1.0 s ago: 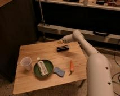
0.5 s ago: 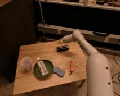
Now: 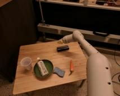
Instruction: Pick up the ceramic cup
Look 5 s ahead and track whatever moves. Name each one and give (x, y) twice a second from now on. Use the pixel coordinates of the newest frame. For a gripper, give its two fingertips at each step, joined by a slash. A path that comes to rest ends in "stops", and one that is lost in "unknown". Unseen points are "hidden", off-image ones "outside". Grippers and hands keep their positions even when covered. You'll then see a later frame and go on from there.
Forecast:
robot's right gripper: (56, 42)/(56, 41) (56, 42)/(56, 41) (54, 42)/(54, 41) (47, 46)/(48, 45) (38, 54)/(38, 51) (30, 61)/(27, 51) (29, 57)/(24, 45) (28, 57)/(23, 45) (25, 59)/(20, 48) (24, 61)/(19, 52) (23, 61)/(20, 54)

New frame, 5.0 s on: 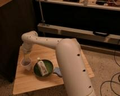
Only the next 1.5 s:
translucent white cup: (27, 64) (27, 64) (28, 62) (27, 60)
robot's right gripper: (23, 61)/(20, 54) (24, 63)/(21, 56) (25, 60)/(23, 58) (22, 58)/(22, 57)

